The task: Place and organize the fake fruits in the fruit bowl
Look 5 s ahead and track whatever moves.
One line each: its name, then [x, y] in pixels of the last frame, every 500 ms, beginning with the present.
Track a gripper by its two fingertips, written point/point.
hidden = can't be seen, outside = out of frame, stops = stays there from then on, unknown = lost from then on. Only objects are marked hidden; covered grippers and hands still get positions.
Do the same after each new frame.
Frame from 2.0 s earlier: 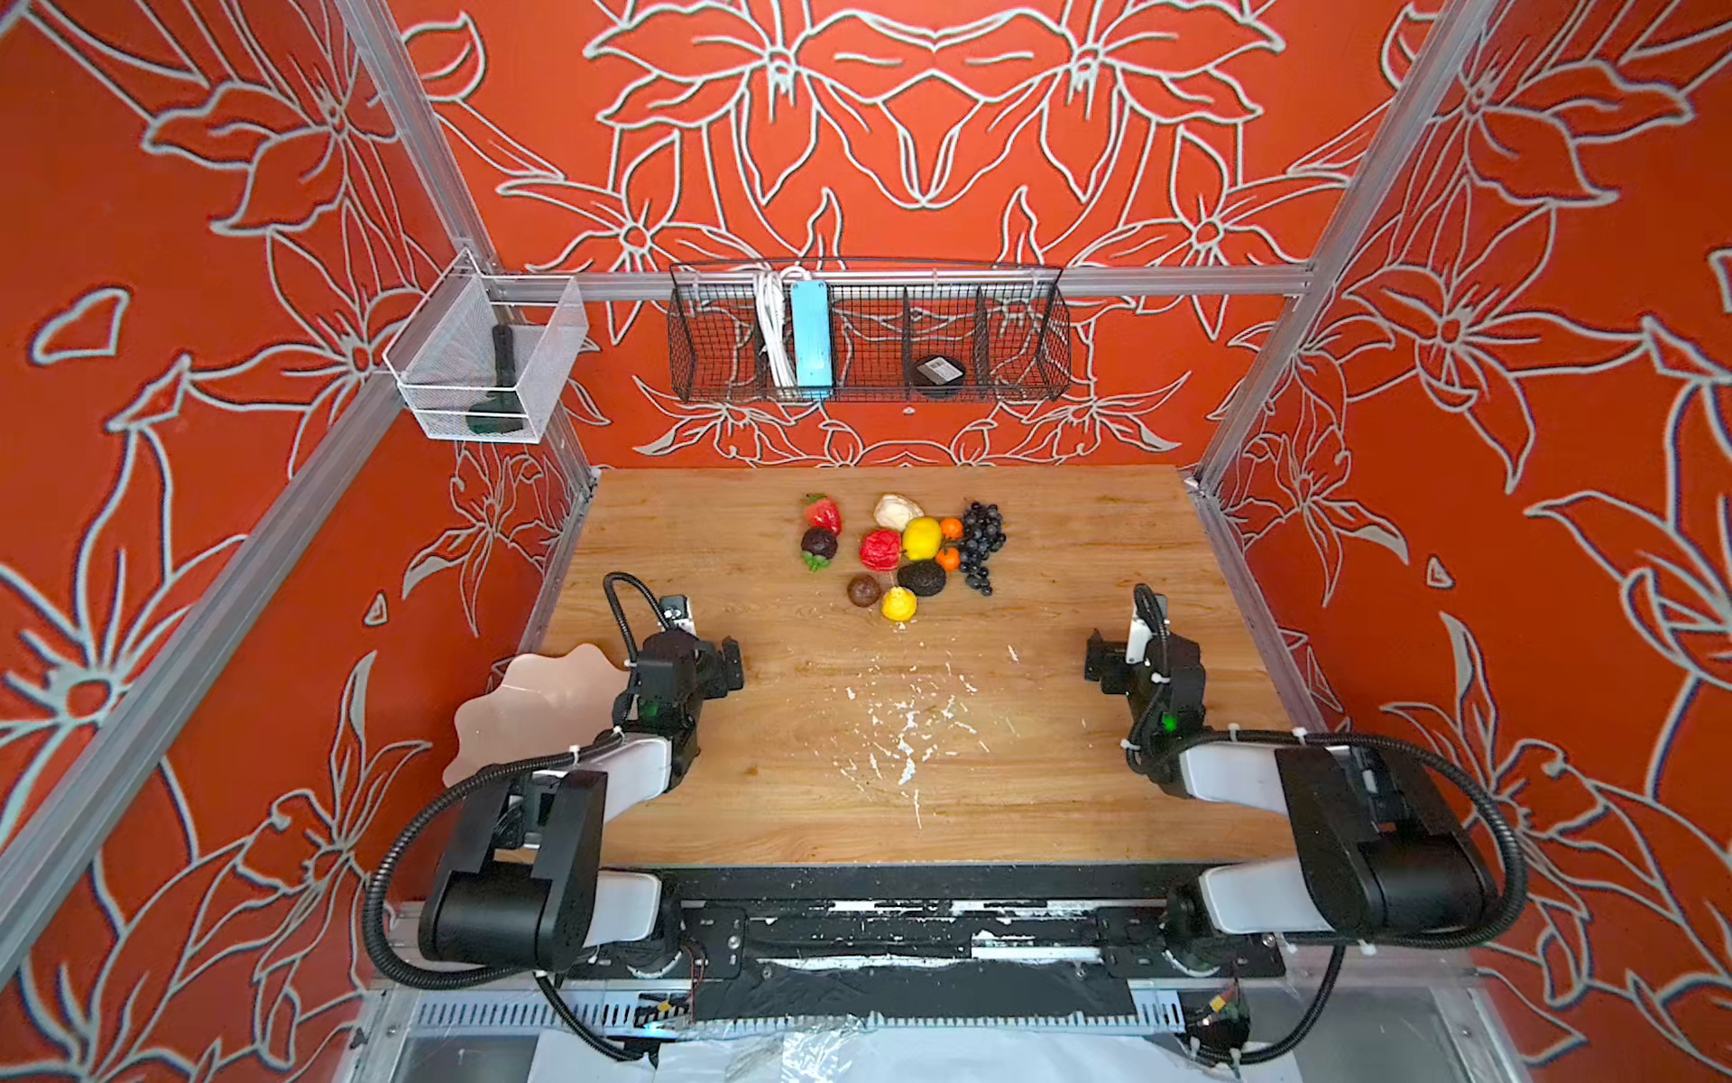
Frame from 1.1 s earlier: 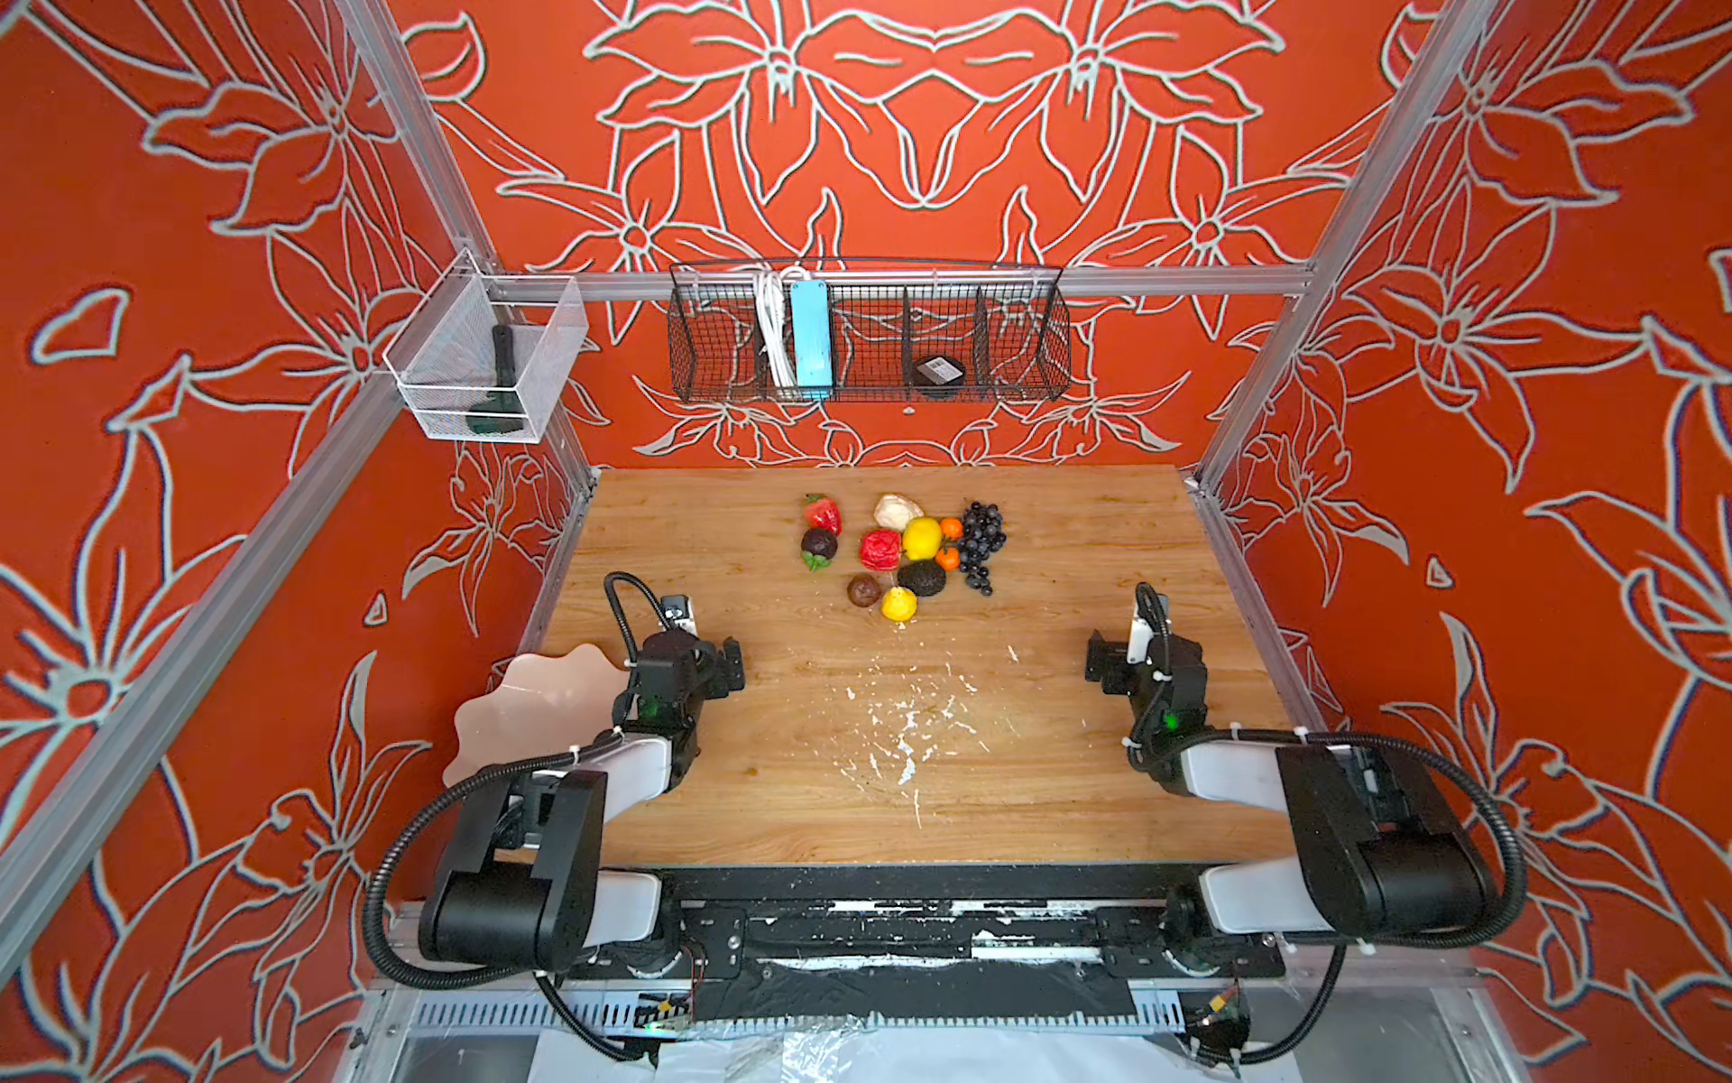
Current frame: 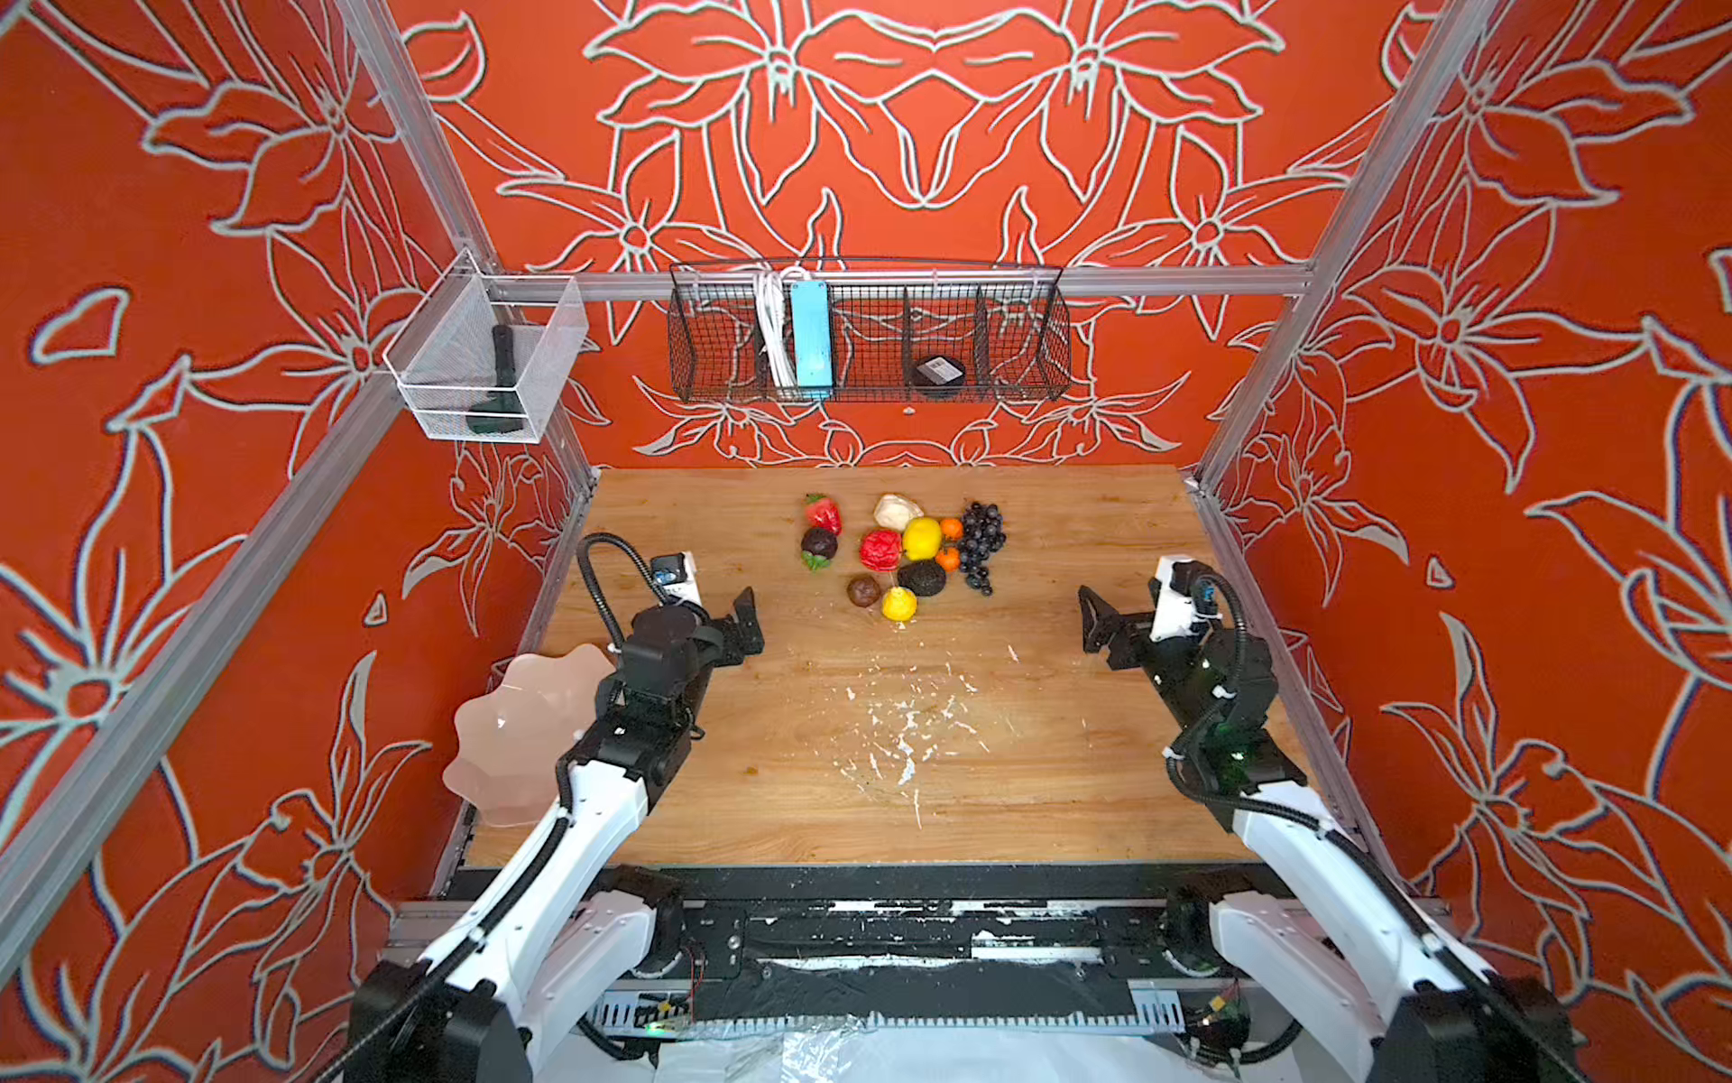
pink scalloped fruit bowl: [536, 734] [536, 734] [536, 734] [544, 730] [571, 723] [611, 714] [655, 708] [731, 718] [789, 741] [825, 747] [825, 747]
left gripper: [750, 588]/[733, 601] [717, 647]/[687, 658] [704, 682]/[677, 666] [677, 659]/[650, 674] [688, 650]/[659, 678] [726, 655]/[694, 683] [775, 690]/[744, 708] [847, 727]/[821, 734] [917, 733]/[884, 750] [953, 731]/[920, 747] [820, 650]/[798, 642]
right gripper: [1080, 593]/[1093, 590] [1072, 642]/[1091, 636] [1055, 658]/[1074, 655] [1057, 658]/[1076, 655] [1057, 660]/[1076, 656] [1055, 663]/[1074, 658] [1055, 663]/[1074, 660] [1050, 661]/[1072, 653] [1049, 662]/[1071, 651] [1045, 658]/[1066, 644] [1007, 636]/[1028, 617]

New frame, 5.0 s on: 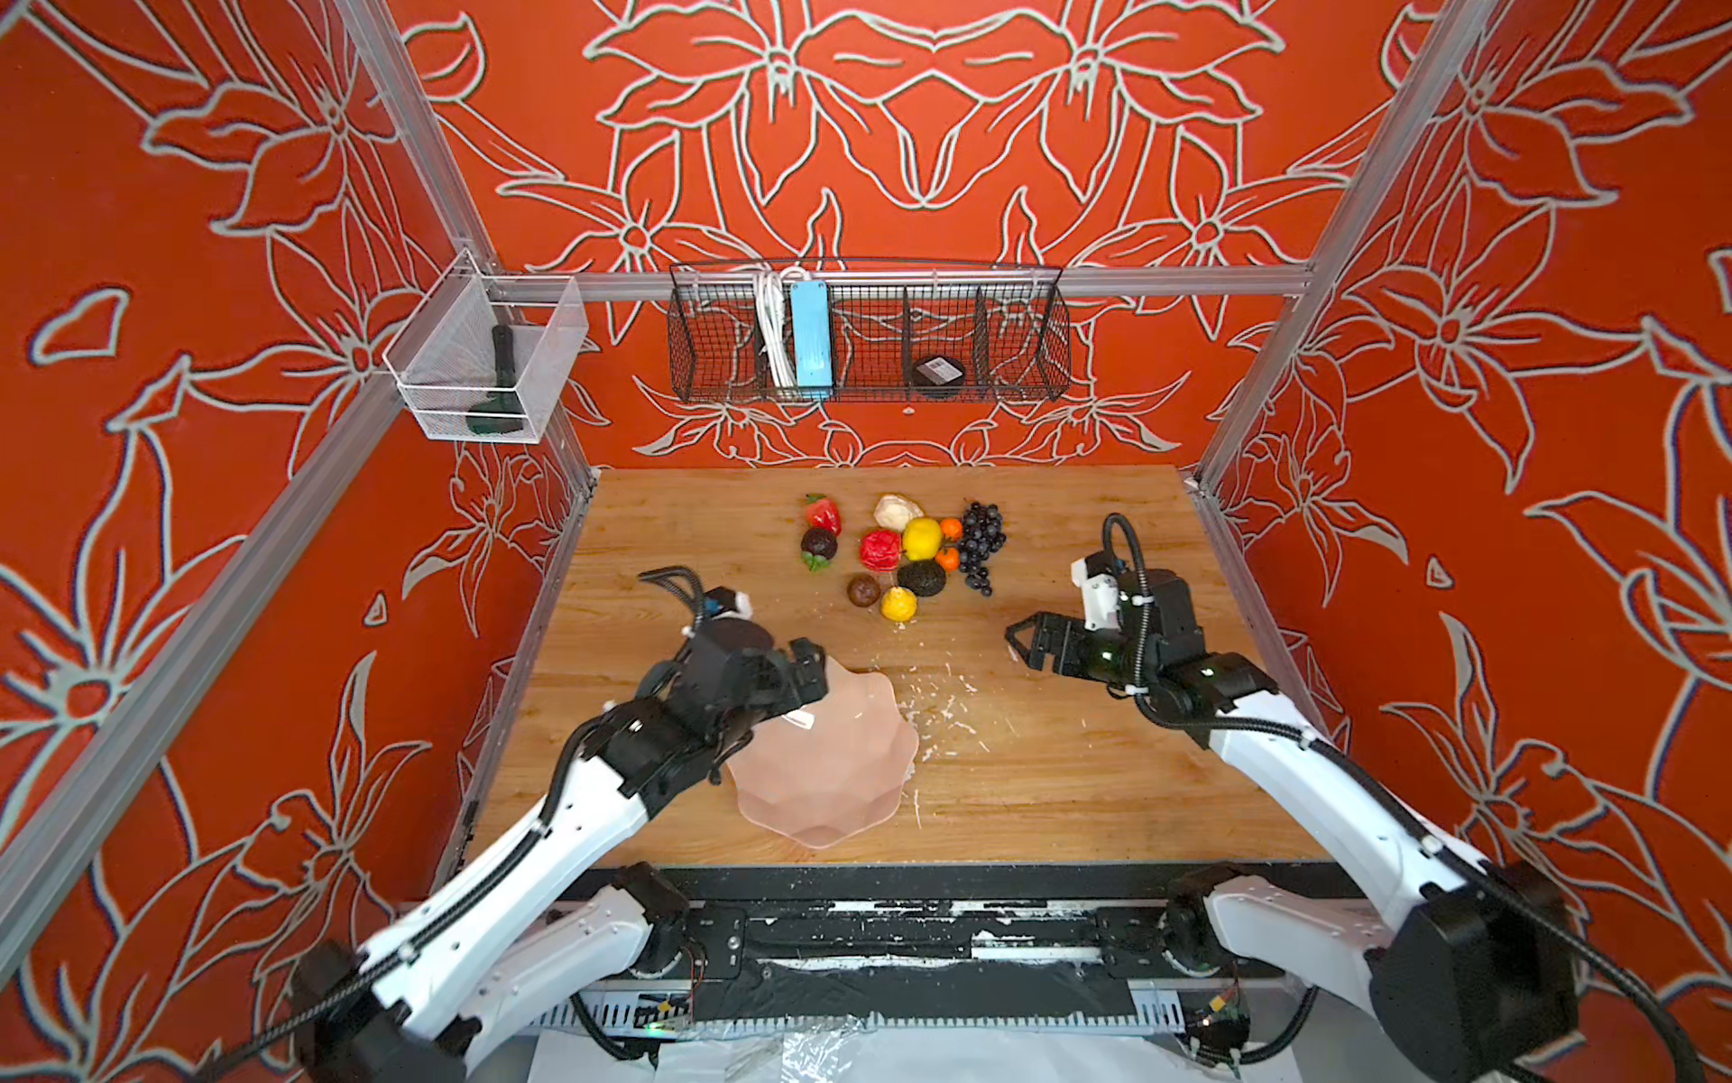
dark avocado: [920, 577] [920, 577] hidden hidden hidden [920, 577] [920, 577] [917, 577] [909, 582] [925, 575] [915, 620]
left gripper: [820, 650]/[798, 642] [741, 696]/[720, 707] [740, 700]/[716, 711] [740, 700]/[715, 711] [741, 699]/[717, 709] [739, 699]/[714, 709] [744, 699]/[720, 709] [744, 699]/[720, 709] [747, 701]/[723, 709] [754, 699]/[729, 707] [809, 671]/[771, 674]
right gripper: [1007, 636]/[1028, 617] [917, 625]/[928, 598] [898, 610]/[919, 591] [887, 599]/[915, 584] [890, 591]/[919, 583] [904, 577]/[934, 585] [901, 571]/[936, 585] [899, 574]/[928, 590] [890, 577]/[917, 596] [908, 570]/[933, 593] [912, 642]/[923, 606]

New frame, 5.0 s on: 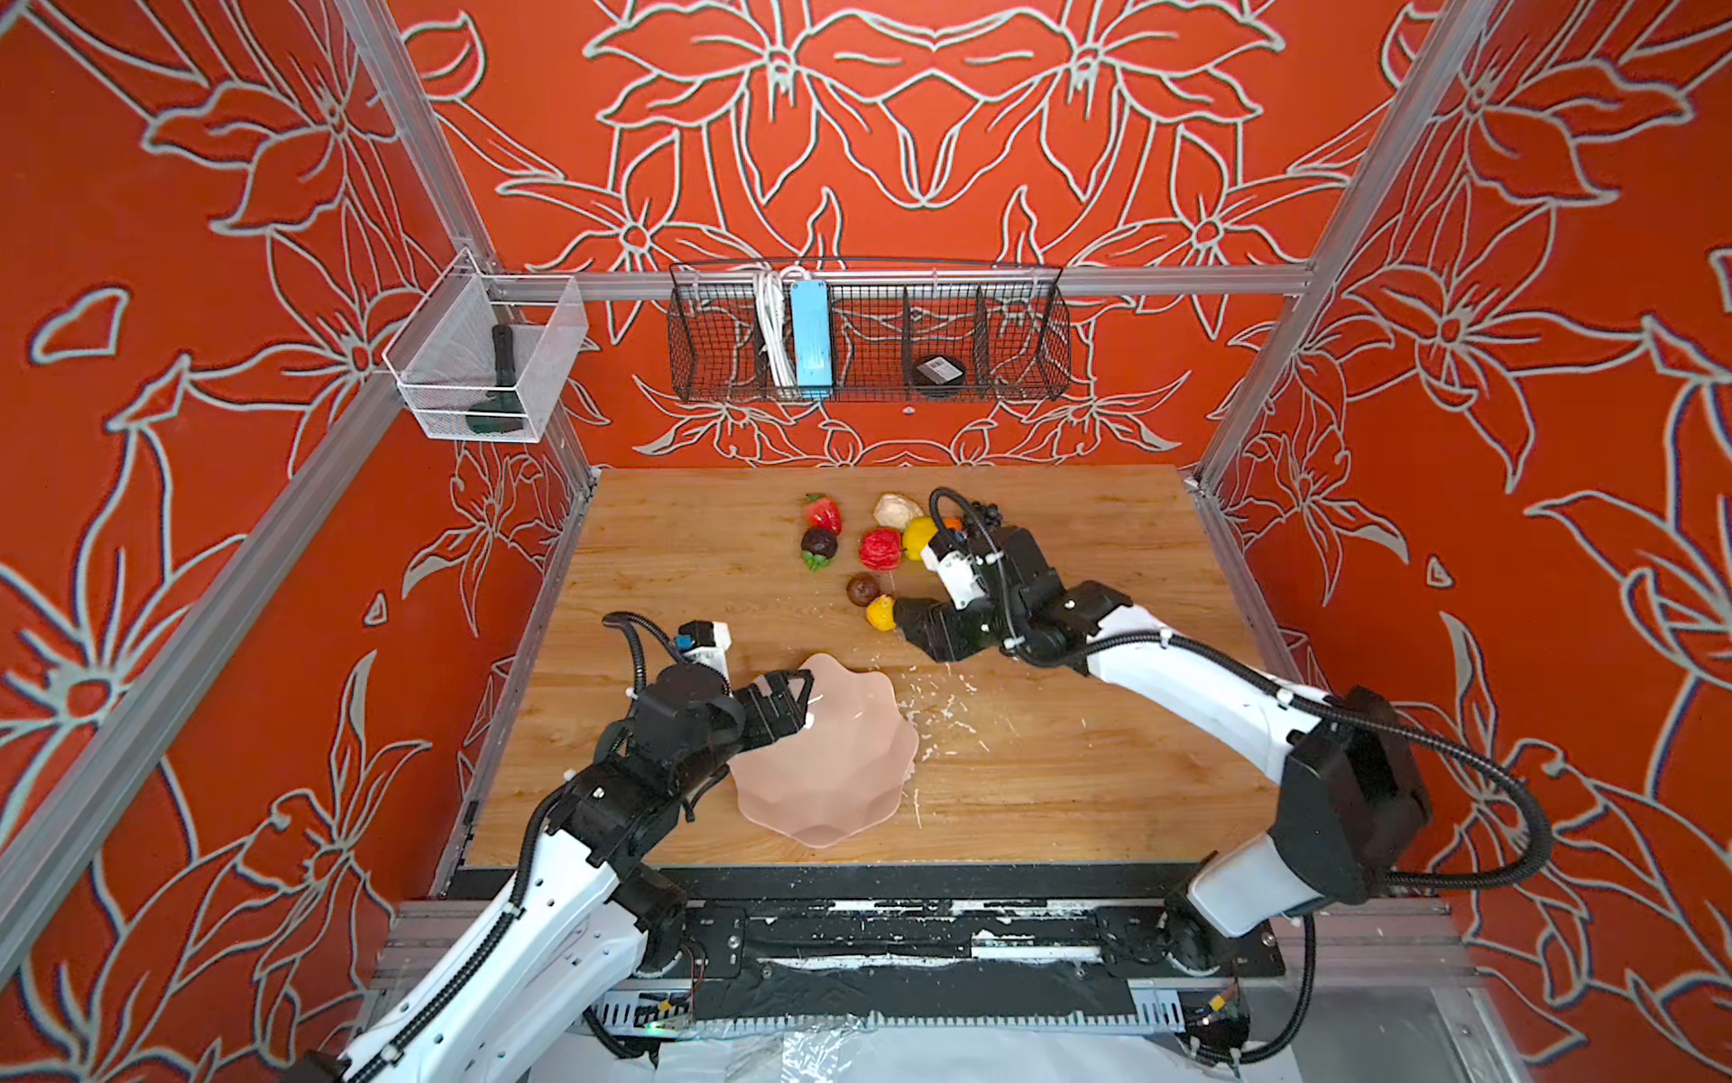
dark avocado: [915, 620] [866, 704] [855, 704] [848, 702] [831, 703] [799, 701] [804, 716] stops
left gripper: [809, 671]/[771, 674] [831, 712]/[815, 674] [847, 712]/[825, 677] [856, 707]/[838, 680] [842, 706]/[823, 683] [813, 706]/[788, 688] [819, 718]/[788, 710] [824, 726]/[788, 723] [828, 725]/[786, 723] [816, 719]/[776, 720] [779, 711]/[753, 713]
right gripper: [912, 642]/[923, 606] [863, 726]/[869, 685] [855, 728]/[863, 685] [854, 731]/[865, 685] [854, 734]/[889, 694] [915, 740]/[948, 732] [920, 748]/[953, 736] [923, 754]/[955, 739] [923, 753]/[955, 738] [923, 710]/[950, 693] [923, 611]/[938, 586]

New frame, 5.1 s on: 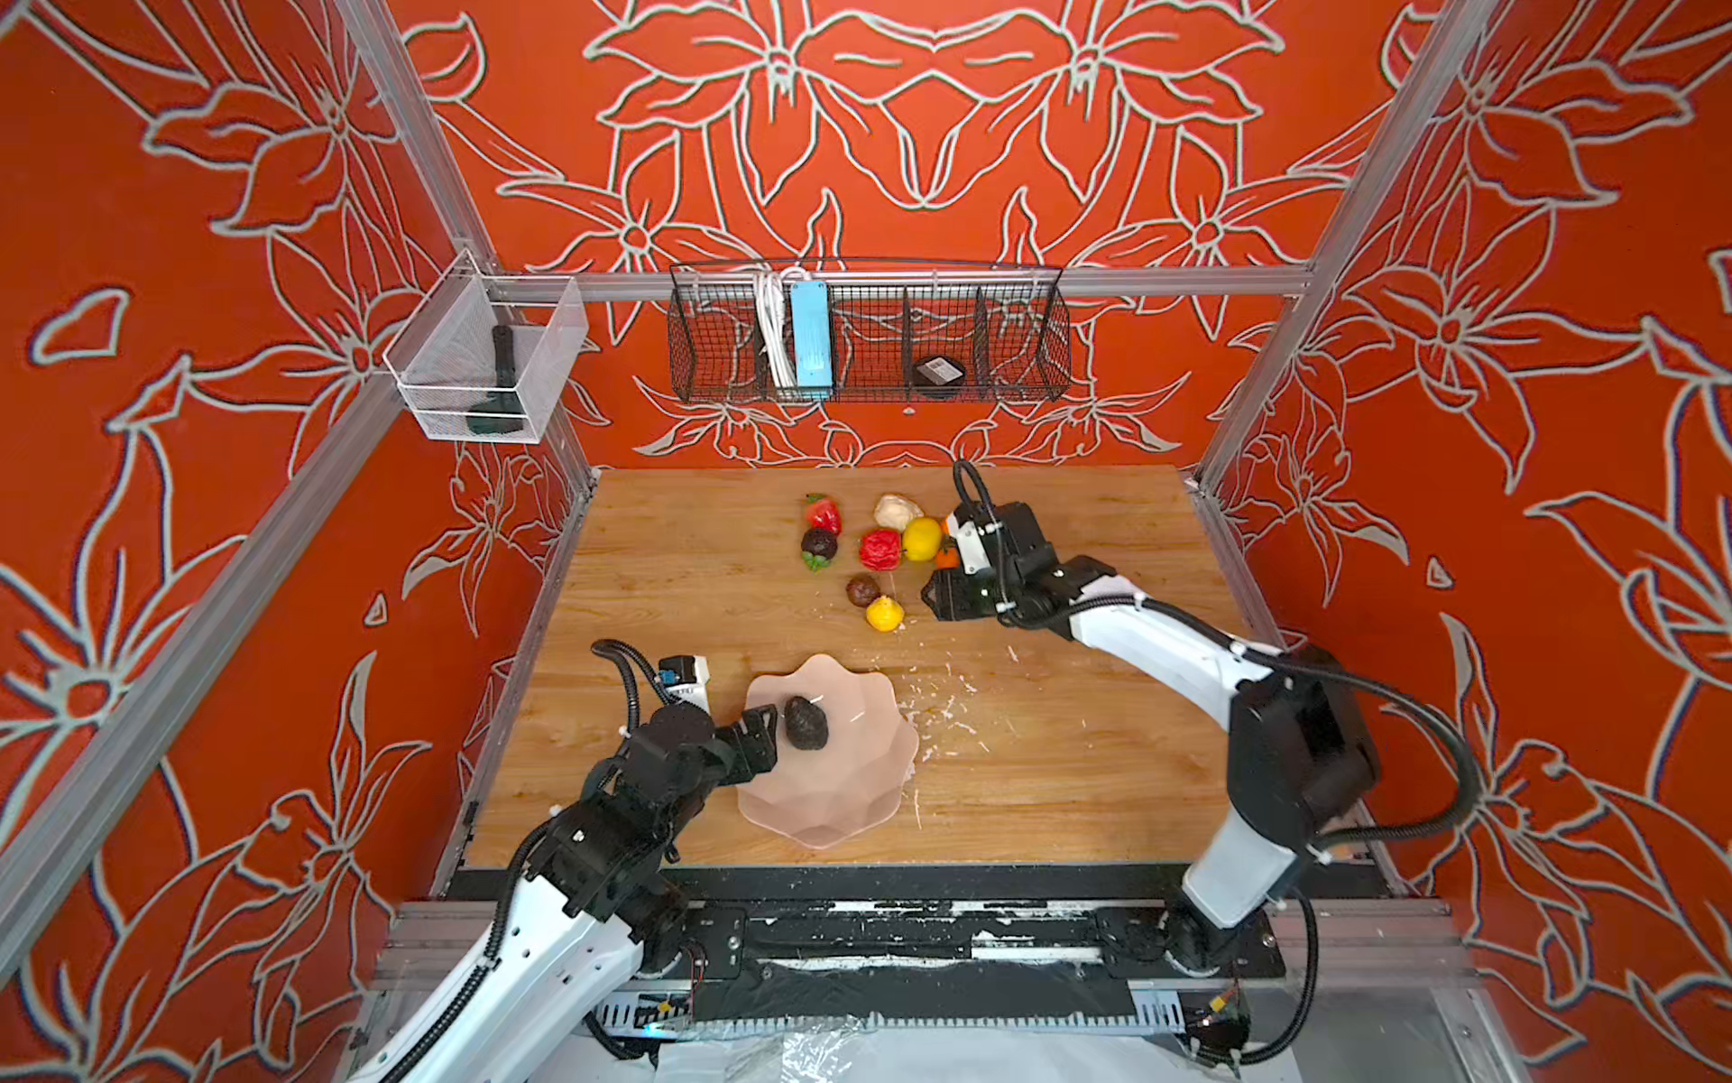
large yellow lemon: [920, 539] [920, 539] [920, 539] [920, 541] [919, 540] [927, 547] [941, 565] [922, 627] [896, 668] [880, 682] [875, 693]
left gripper: [774, 709]/[750, 712] [768, 712]/[741, 723] [775, 712]/[748, 720] [777, 712]/[750, 720] [777, 712]/[750, 720] [778, 713]/[751, 720] [792, 717]/[762, 715] [849, 690]/[810, 673] [883, 677]/[839, 653] stops
right gripper: [923, 598]/[936, 571] [907, 558]/[915, 525] [908, 548]/[920, 519] [903, 541]/[931, 529] [901, 543]/[932, 531] [912, 553]/[937, 535] [930, 580]/[941, 546] [913, 645]/[935, 615] [889, 688]/[918, 661] [874, 704]/[906, 677] [868, 715]/[904, 688]

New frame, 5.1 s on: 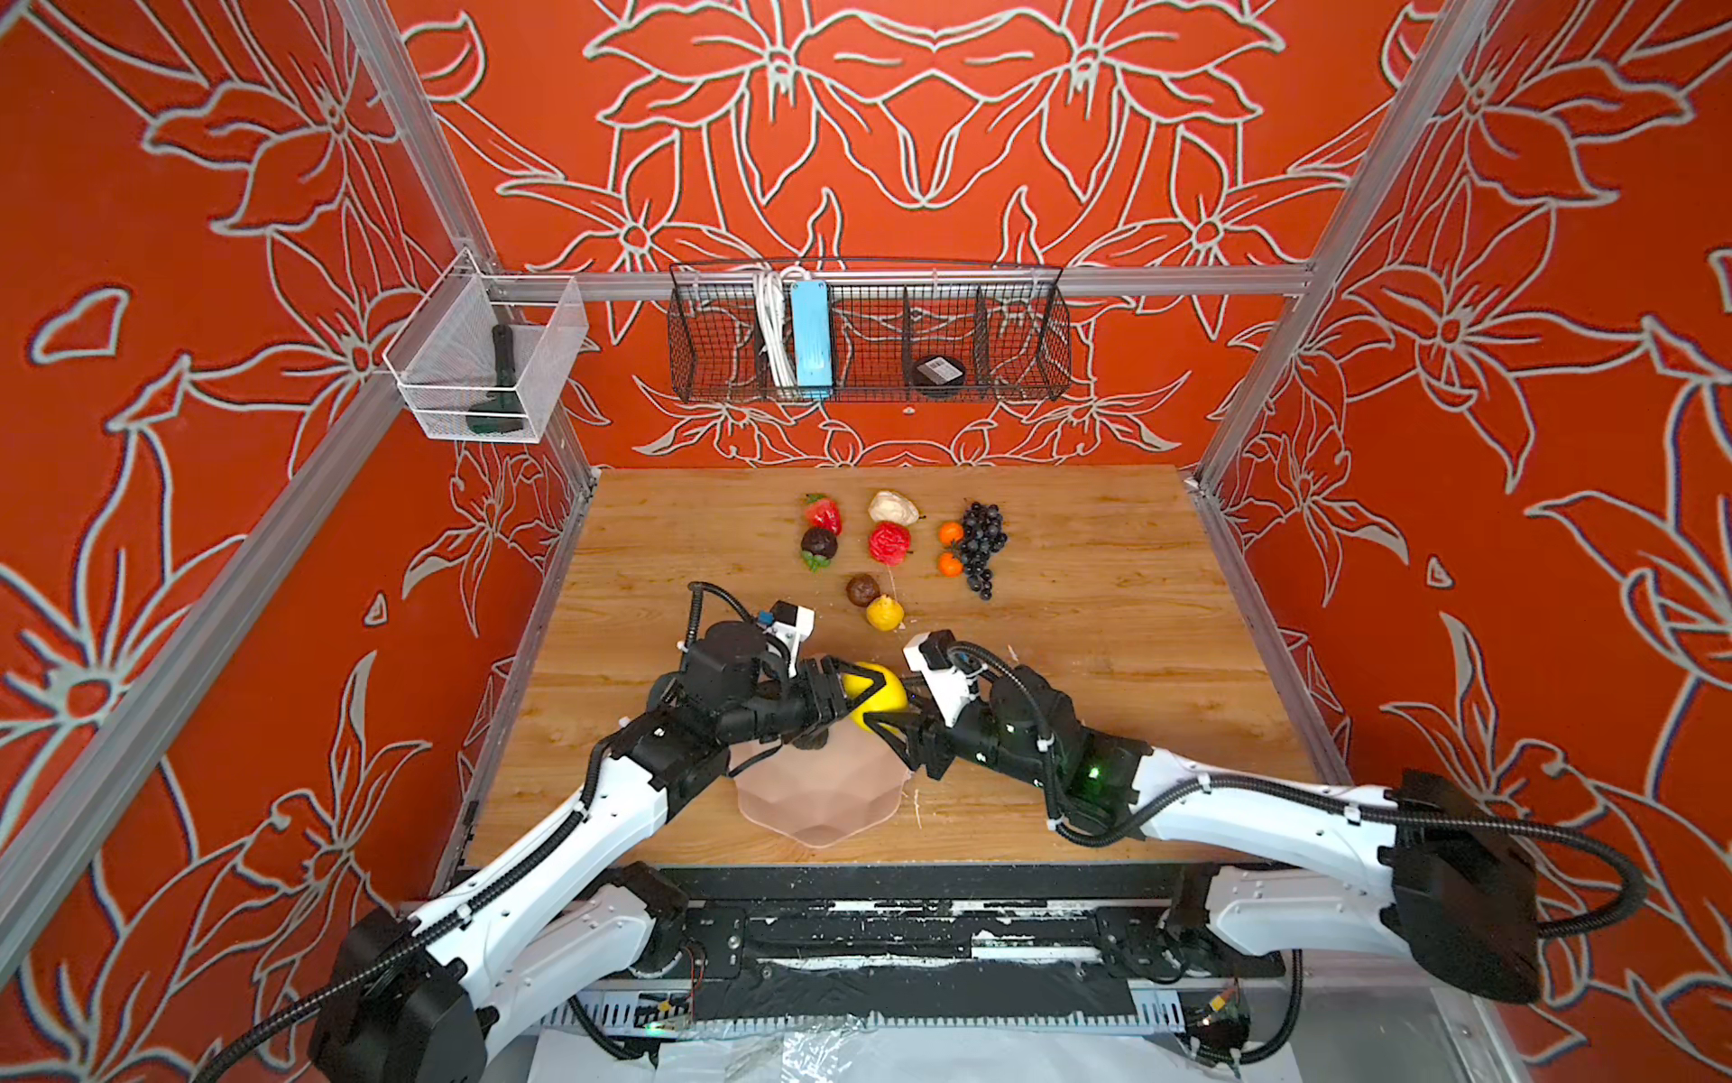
large yellow lemon: [874, 696] [866, 696] [848, 692] [855, 712] [855, 720] stops
left gripper: [885, 682]/[844, 661] [877, 682]/[839, 663] [865, 687]/[829, 671] [875, 717]/[836, 706] [877, 726]/[834, 715] [877, 726]/[834, 715] [877, 727]/[832, 716] [879, 729]/[828, 719] [882, 731]/[823, 720] [874, 722]/[824, 706] [834, 711]/[803, 696]
right gripper: [866, 717]/[904, 690] [866, 726]/[909, 696] [928, 713]/[963, 716] [949, 721]/[984, 729] [958, 723]/[991, 731] [960, 721]/[992, 731] [961, 720]/[993, 731] [961, 720]/[993, 731] [961, 720]/[993, 731] [962, 699]/[992, 701] [955, 628]/[979, 615]

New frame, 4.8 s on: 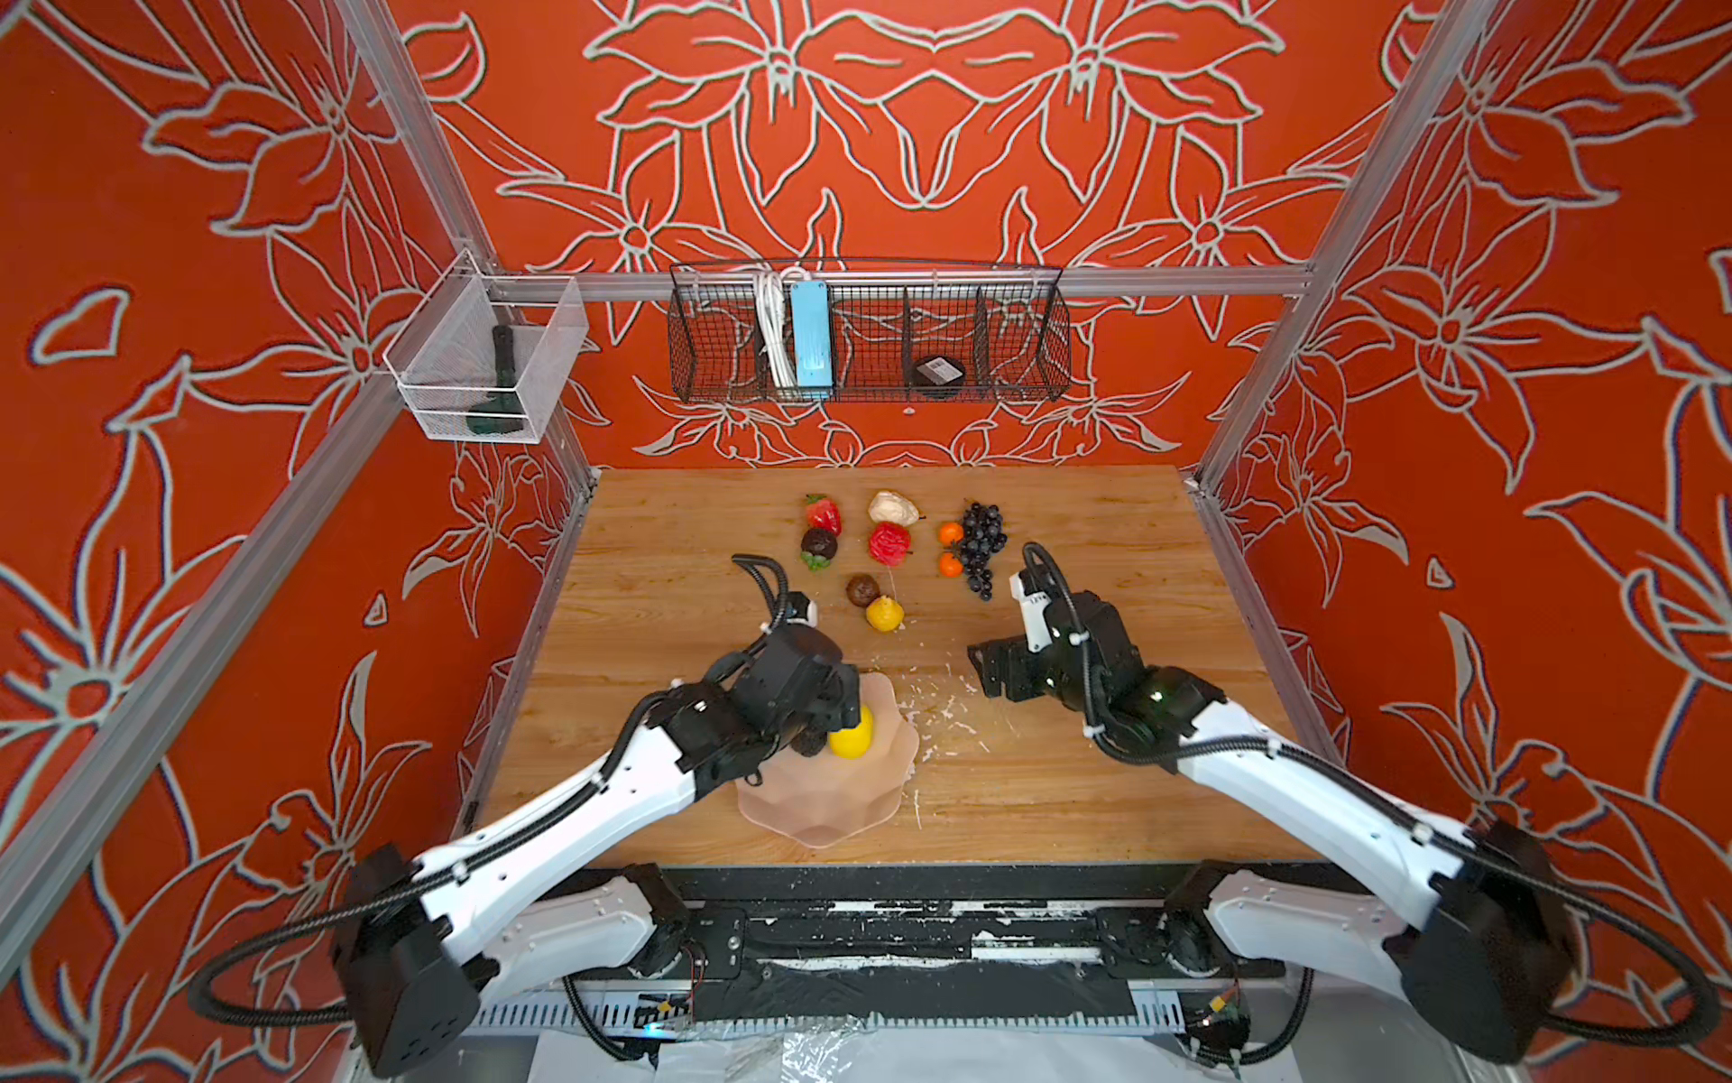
left gripper: [858, 709]/[825, 682] [785, 715]/[758, 723] stops
right gripper: [969, 650]/[996, 642] [928, 585]/[944, 560] [921, 574]/[935, 549] [914, 564]/[926, 537] [907, 557]/[918, 530] [899, 551]/[912, 524] [891, 545]/[905, 518] [885, 541]/[900, 516] [880, 541]/[897, 517] [887, 554]/[903, 532] [900, 567]/[914, 545]

